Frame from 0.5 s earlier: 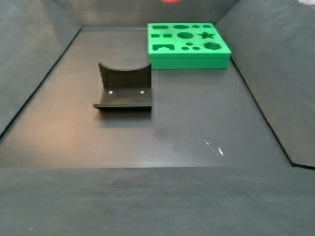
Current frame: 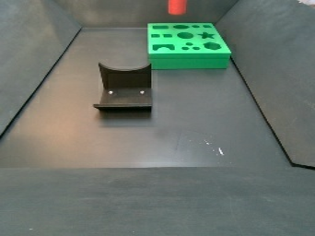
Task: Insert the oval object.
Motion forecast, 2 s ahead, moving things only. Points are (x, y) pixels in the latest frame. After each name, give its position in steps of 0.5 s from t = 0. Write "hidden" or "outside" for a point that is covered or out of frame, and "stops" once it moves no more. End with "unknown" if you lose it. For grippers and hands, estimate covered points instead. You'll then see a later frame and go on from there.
red oval peg: (177, 6) (181, 12) (183, 13) (184, 13) (186, 14)

